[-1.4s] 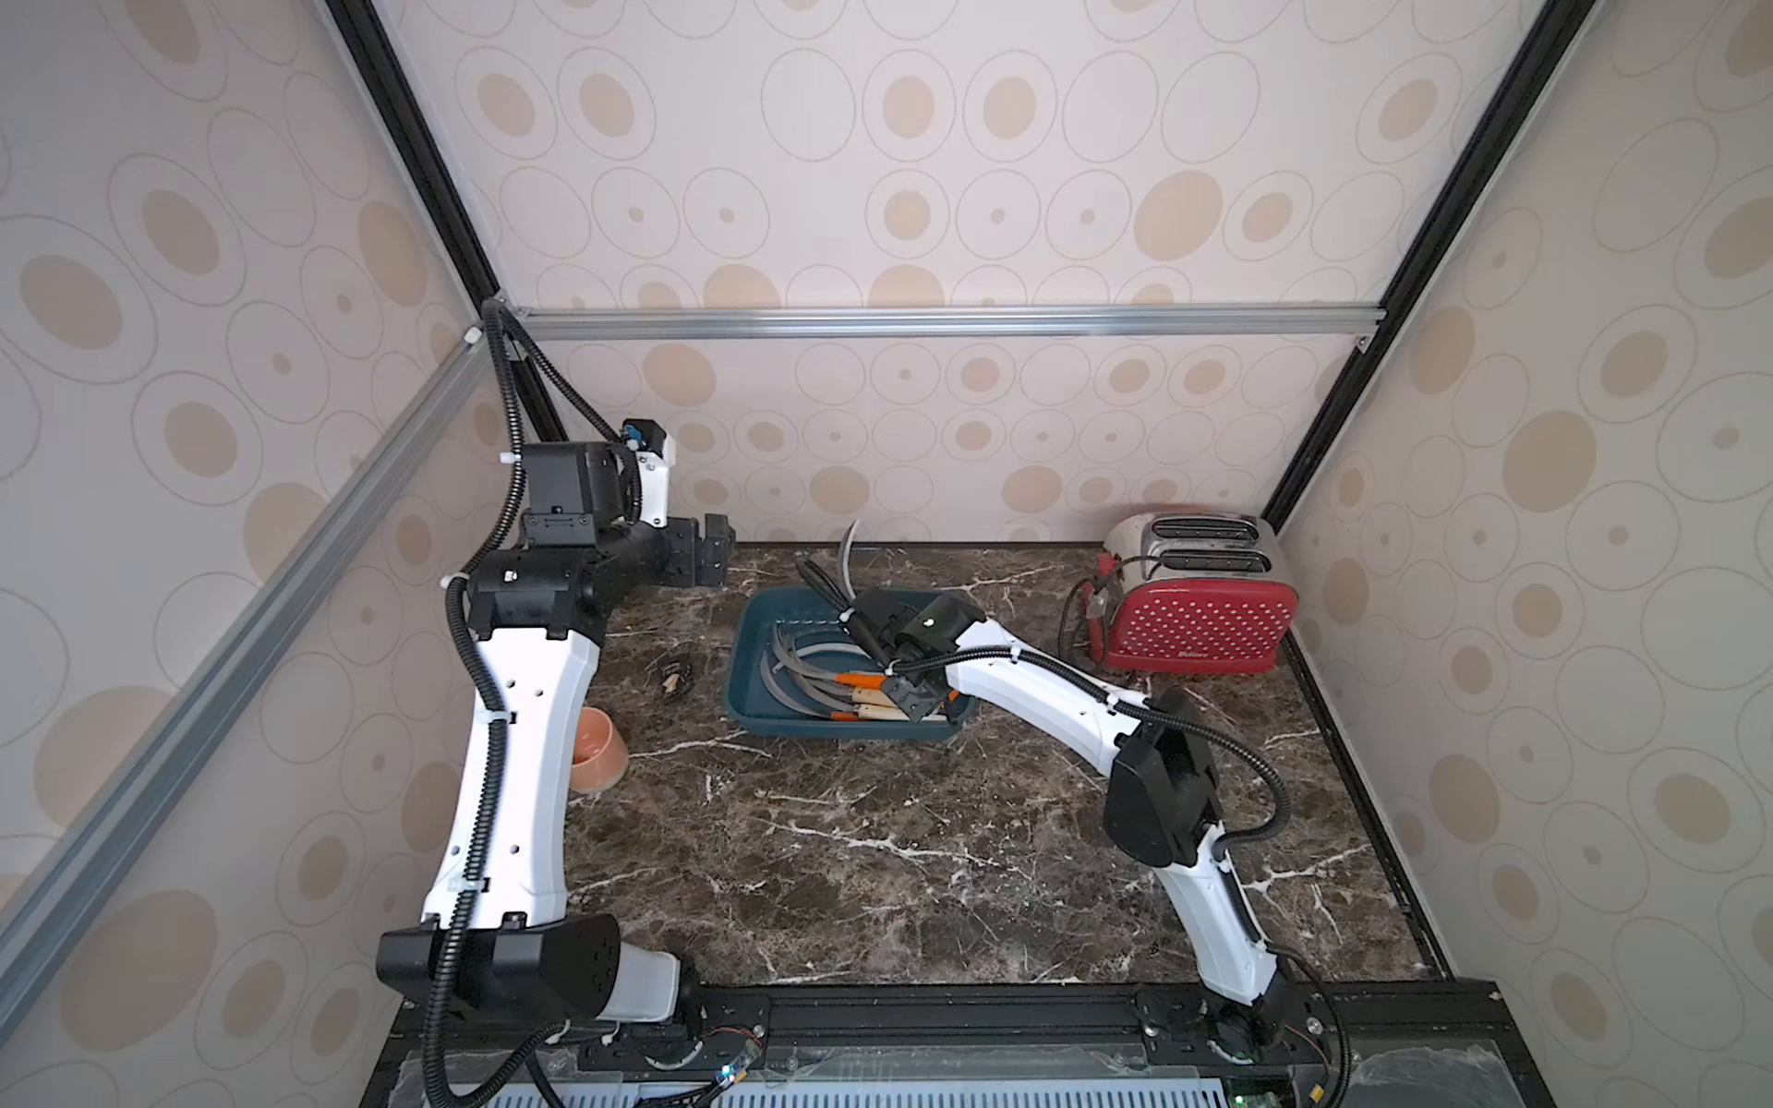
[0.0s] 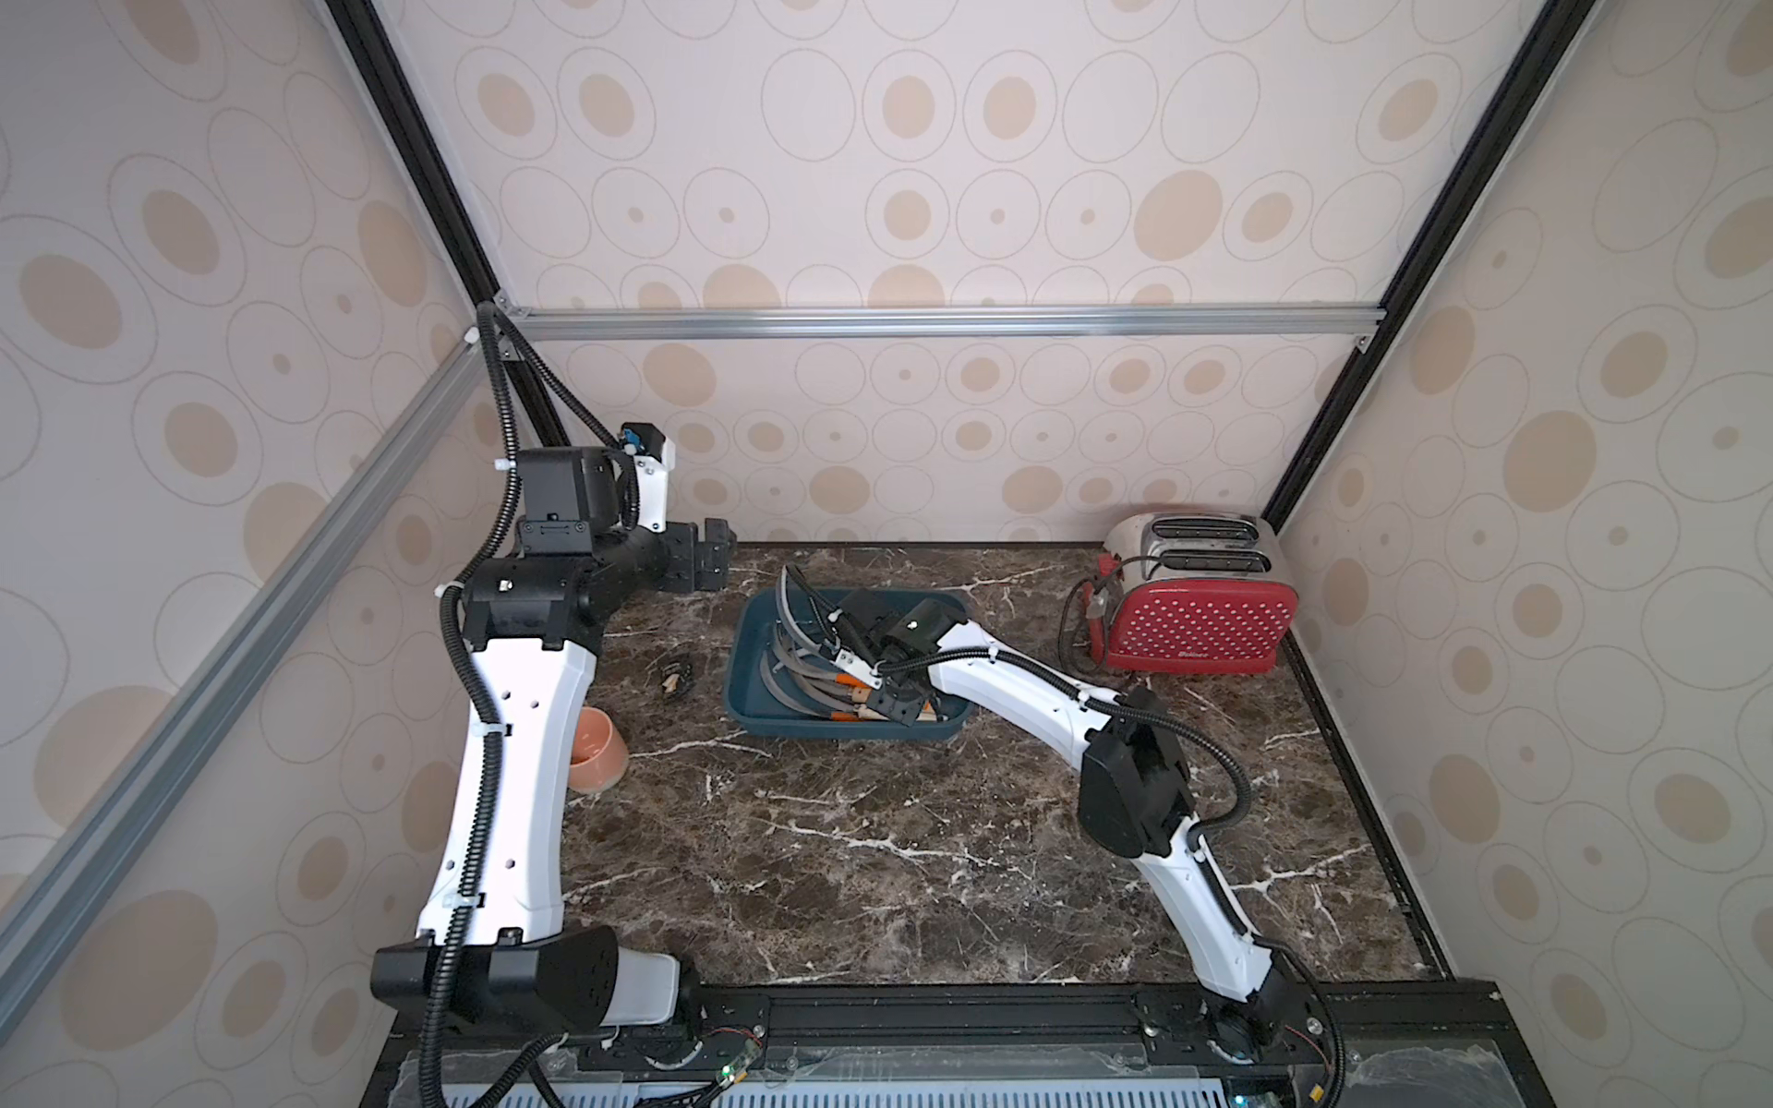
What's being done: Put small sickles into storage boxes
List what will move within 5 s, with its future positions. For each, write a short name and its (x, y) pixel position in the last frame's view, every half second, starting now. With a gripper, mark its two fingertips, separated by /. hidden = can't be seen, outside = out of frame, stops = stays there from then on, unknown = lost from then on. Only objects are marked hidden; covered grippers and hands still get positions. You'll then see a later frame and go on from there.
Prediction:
small sickle with orange handle: (826, 645) (826, 650) (827, 655) (828, 659) (830, 667) (843, 674) stops
robot's left gripper: (646, 532)/(730, 540) (649, 532)/(733, 540) (653, 532)/(736, 541) (659, 532)/(741, 541) (663, 532)/(744, 541) (668, 532)/(748, 542) (664, 527)/(745, 536) (657, 537)/(738, 537) (679, 557)/(760, 561) (694, 585)/(770, 590) (674, 674)/(746, 679)
robot's right gripper: (895, 696)/(904, 679) (902, 703)/(910, 686) (906, 704)/(913, 687) (907, 704)/(914, 687) (906, 704)/(913, 688) (905, 707)/(914, 683) (896, 686)/(913, 659) (936, 634)/(972, 615) (975, 638)/(1015, 625) (1035, 629)/(1088, 619) (1047, 650)/(1106, 644)

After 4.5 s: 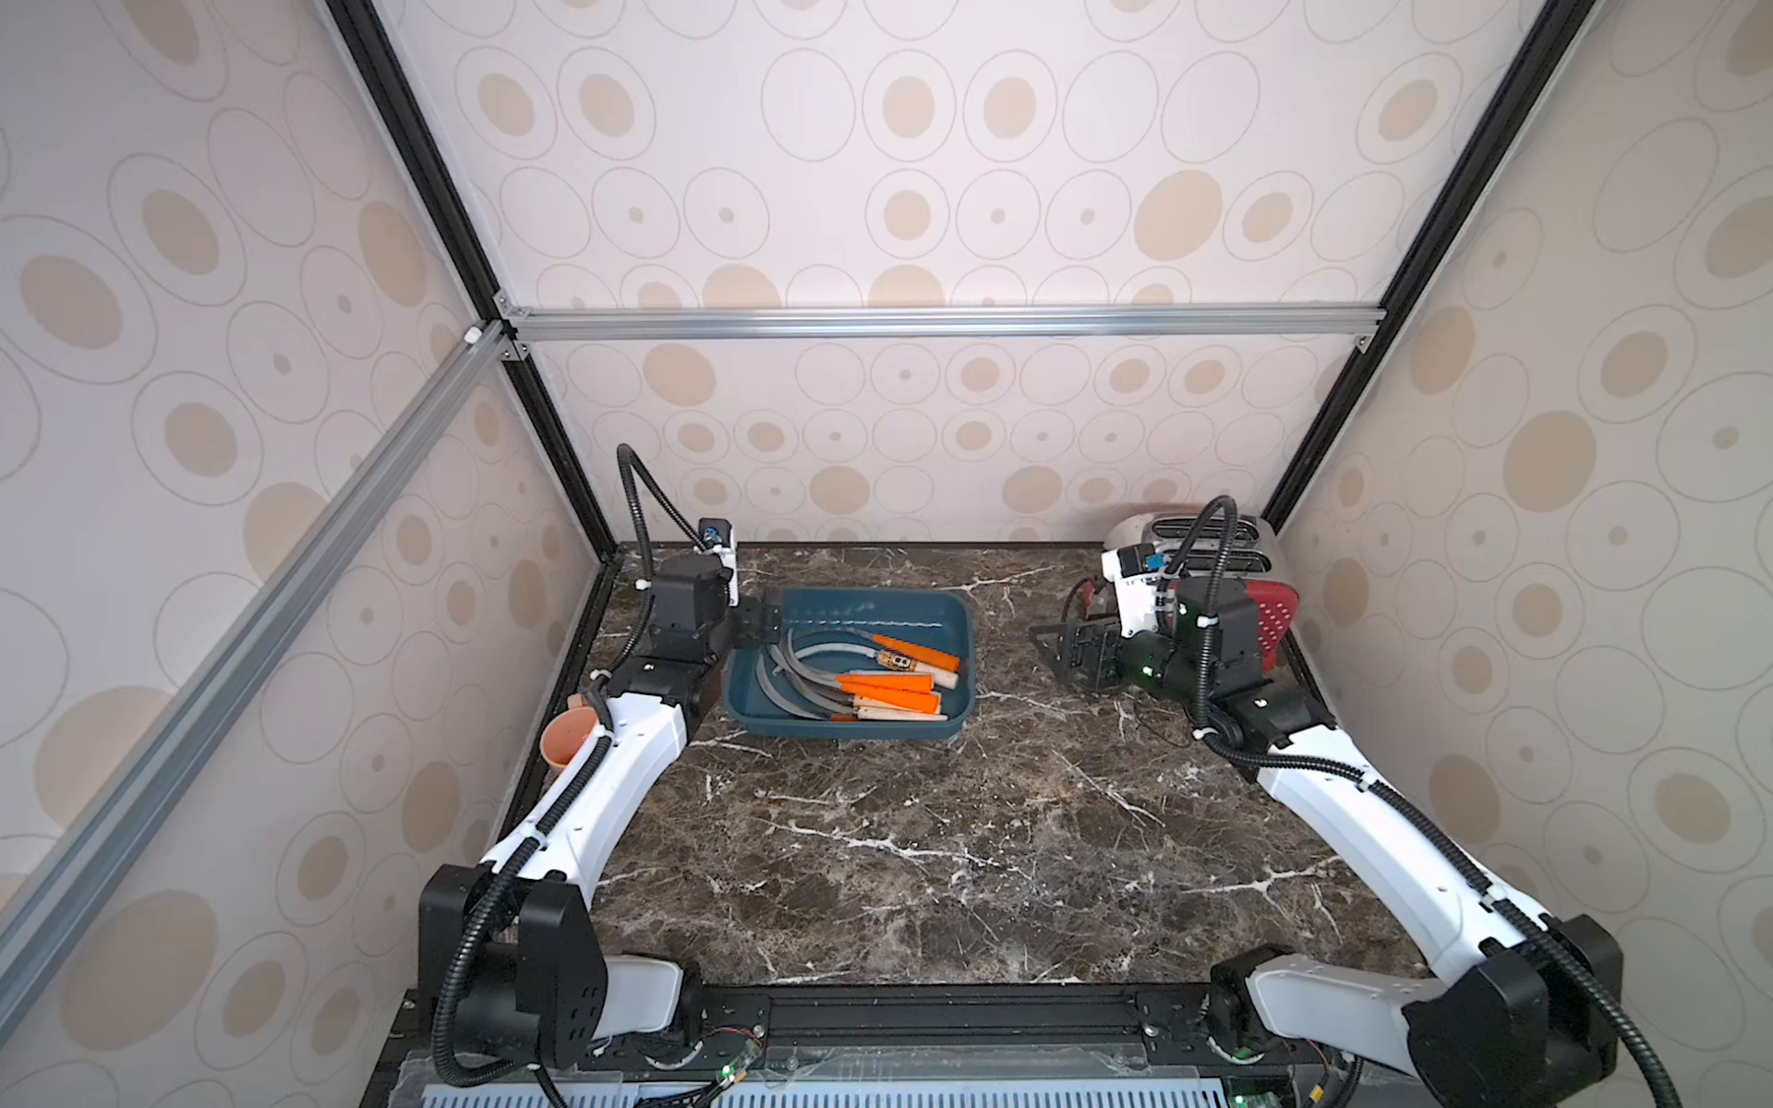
robot's left gripper: (694, 585)/(770, 590) (674, 674)/(746, 679) (646, 681)/(721, 677) stops
robot's right gripper: (1035, 629)/(1088, 619) (1047, 650)/(1106, 644) (1056, 656)/(1118, 648) (1072, 658)/(1138, 648) (1132, 687)/(1201, 686) (1119, 696)/(1184, 695) stops

